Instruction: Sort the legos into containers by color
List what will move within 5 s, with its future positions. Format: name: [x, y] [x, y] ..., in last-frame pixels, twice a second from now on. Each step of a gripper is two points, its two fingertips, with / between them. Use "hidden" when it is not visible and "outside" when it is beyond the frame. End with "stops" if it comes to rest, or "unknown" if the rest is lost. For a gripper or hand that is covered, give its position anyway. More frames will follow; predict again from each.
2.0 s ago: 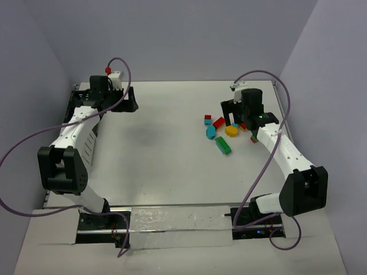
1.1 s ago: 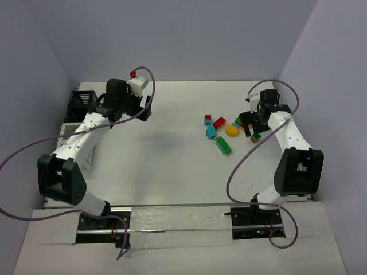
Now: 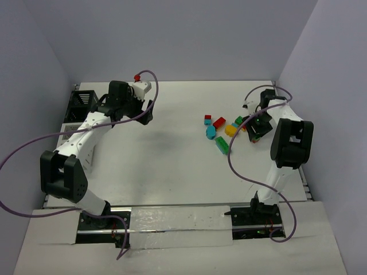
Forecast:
small green brick: [256, 136] [253, 135] [214, 113] [185, 102] [174, 104] [171, 108] [172, 108] [180, 102] [194, 92] [191, 97] [187, 99]
small red brick: [254, 139] [251, 137] [210, 115] [180, 103] [169, 106] [167, 111] [162, 113] [156, 115] hidden [79, 91] [81, 97]
robot's left gripper: [137, 109]/[152, 118] [138, 110]/[152, 119] [148, 108]/[159, 118] [160, 103]/[169, 120] [163, 102]/[171, 121] [166, 105]/[171, 119] [167, 108]/[170, 116] [140, 112]/[145, 118] [71, 83]/[79, 82] [74, 90]/[80, 89] [73, 95]/[87, 93]
robot's right gripper: [251, 141]/[260, 137] [254, 139]/[259, 137] [222, 112]/[226, 110] [181, 101]/[183, 102] [174, 106]/[175, 108] [171, 112]/[172, 113] [170, 113]/[171, 114] [189, 96]/[190, 98] [193, 96]/[196, 96] [190, 102]/[194, 100] [188, 103]/[191, 102]

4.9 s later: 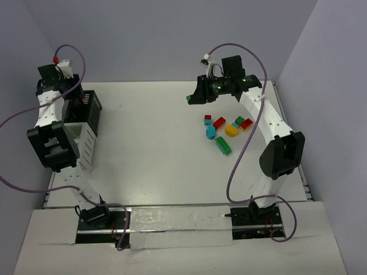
small green brick: [189, 99] [181, 101] [163, 104] [152, 105] [150, 105] [148, 105] [108, 106] [77, 107] hidden hidden hidden
robot's left gripper: [75, 95]/[84, 93] [79, 85]/[92, 85] [137, 97]/[145, 99] [146, 102]/[152, 102] [149, 104]/[154, 105] [150, 105]/[152, 105] [81, 94]/[85, 94] [73, 109]/[78, 108] [69, 113]/[82, 112] [79, 97]/[93, 98] [105, 97]/[116, 102]
robot's right gripper: [189, 103]/[193, 101] [180, 106]/[183, 103] [160, 107]/[164, 103] [151, 112]/[155, 106] [151, 111]/[155, 105] [149, 113]/[156, 103] [169, 109]/[183, 96] [184, 115]/[198, 104] [199, 119]/[215, 109] [233, 121]/[246, 115] [240, 121]/[250, 113]

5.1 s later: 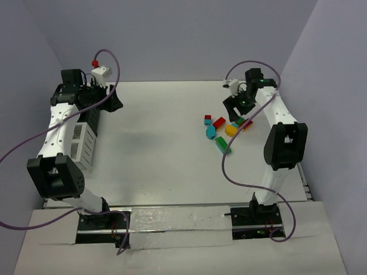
long red brick: [218, 123] [218, 123] [218, 123] [218, 123] [220, 124] [224, 125] [226, 126] [226, 126] [219, 124] [197, 104] [172, 99]
long yellow brick: hidden hidden hidden hidden hidden [224, 129] [225, 129] [226, 129] [218, 128] [193, 106] [166, 101]
robot's left gripper: [112, 100]/[122, 105] [113, 102]/[124, 106] [112, 103]/[124, 106] [112, 103]/[124, 106] [112, 104]/[124, 106] [114, 104]/[125, 107] [115, 104]/[126, 107] [116, 105]/[127, 108] [118, 104]/[130, 108] [137, 103]/[144, 107] [156, 97]/[156, 102]
robot's right gripper: [230, 121]/[240, 113] [213, 118]/[228, 119] [212, 118]/[227, 122] [216, 121]/[229, 124] [216, 123]/[226, 126] [222, 124]/[230, 126] [224, 125]/[231, 126] [224, 125]/[230, 126] [217, 123]/[223, 124] [201, 97]/[204, 98] [172, 100]/[173, 99]

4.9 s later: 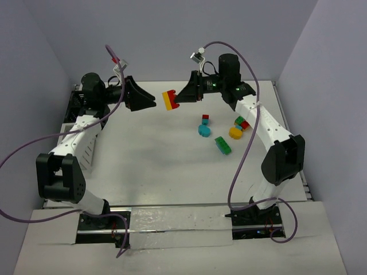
long red brick: [173, 99] [168, 100] [168, 104] [168, 105] [169, 105] [171, 104] [178, 102] [182, 104] [182, 105] [181, 106] [168, 112]
long yellow brick: [167, 101] [162, 102] [162, 106] [162, 107] [161, 108] [148, 107] [95, 107] [75, 117] [75, 126] [76, 136] hidden
robot's left gripper: [155, 98]/[156, 103] [164, 100]/[161, 107] [164, 103]/[163, 105] [165, 104]/[164, 106] [165, 105]/[165, 107] [151, 104]/[152, 106] [83, 104]/[89, 104] [68, 115]/[75, 115] [69, 124]/[76, 124] [62, 127]/[78, 126] [110, 92]/[119, 100]
robot's right gripper: [174, 100]/[175, 99] [168, 101]/[169, 100] [168, 105]/[168, 104] [167, 105]/[168, 103] [166, 105]/[168, 103] [169, 104]/[170, 102] [179, 100]/[181, 99] [180, 104]/[183, 102] [181, 105]/[183, 103] [181, 105]/[183, 102] [166, 111]/[167, 108]

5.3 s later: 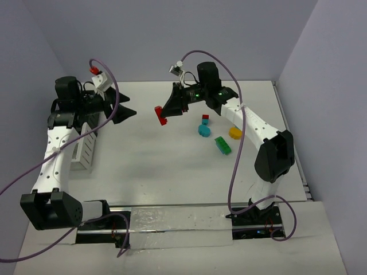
long red brick: [161, 115] [162, 108] [163, 102] [165, 98] [166, 98] [167, 97] [166, 96] [117, 93] [75, 93] [77, 100] [84, 101]
robot's left gripper: [129, 99]/[136, 111] [142, 106]/[148, 121] [152, 101]/[163, 109] [153, 95]/[166, 99] [156, 93]/[167, 95] [158, 95]/[167, 96] [163, 97]/[167, 98] [103, 83]/[108, 83] [73, 96]/[77, 95] [75, 100]/[79, 100] [73, 96]/[87, 97]
robot's right gripper: [160, 115]/[160, 113] [157, 115]/[160, 114] [164, 96]/[167, 100] [164, 93]/[167, 99] [165, 94]/[167, 101] [165, 94]/[167, 101] [165, 93]/[167, 100] [181, 87]/[188, 103] [183, 88]/[192, 102] [185, 88]/[194, 102] [185, 92]/[197, 101]

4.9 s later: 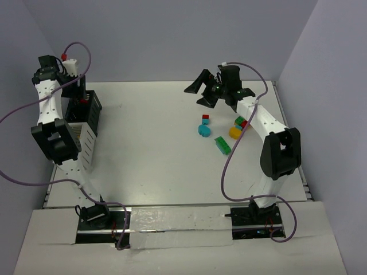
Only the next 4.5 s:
square green brick: [240, 120] [240, 120] [240, 120] [240, 120] [240, 120] [240, 121] [240, 121] [239, 121] [238, 120] [222, 102]
square yellow brick: hidden hidden hidden hidden hidden hidden hidden hidden [237, 123] [219, 105]
red rectangular brick: [246, 123] [246, 123] [246, 123] [246, 123] [246, 124] [248, 126] [249, 132] stops
yellow rectangular brick: [245, 126] [245, 126] [245, 126] [245, 126] [246, 127] [248, 130] [249, 136] stops
robot's left gripper: [73, 97]/[87, 98] [80, 74]/[96, 78] [113, 84]/[127, 91] [116, 84]/[130, 91] [118, 90]/[131, 96] [118, 90]/[131, 96] [119, 91]/[132, 97] [119, 92]/[132, 97] [119, 92]/[132, 97] [127, 94]/[140, 100]
robot's right gripper: [185, 91]/[196, 101] [198, 100]/[215, 100] [231, 117]/[244, 116] [235, 113]/[247, 110] [230, 116]/[246, 113] [232, 123]/[248, 123] [230, 126]/[244, 128] [231, 118]/[243, 120] [236, 121]/[242, 122] [220, 107]/[225, 109]

